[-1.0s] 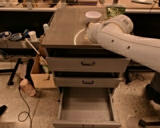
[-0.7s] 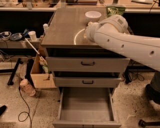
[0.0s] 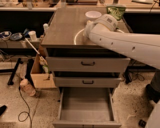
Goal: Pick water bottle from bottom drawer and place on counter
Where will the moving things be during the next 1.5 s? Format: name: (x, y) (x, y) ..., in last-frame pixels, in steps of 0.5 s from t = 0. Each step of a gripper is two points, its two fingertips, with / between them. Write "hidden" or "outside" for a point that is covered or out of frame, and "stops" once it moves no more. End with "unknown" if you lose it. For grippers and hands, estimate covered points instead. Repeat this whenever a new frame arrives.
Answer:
robot gripper: (85, 34)/(88, 23) (85, 34)/(88, 23) (83, 37)/(90, 21) (82, 41)/(91, 13)

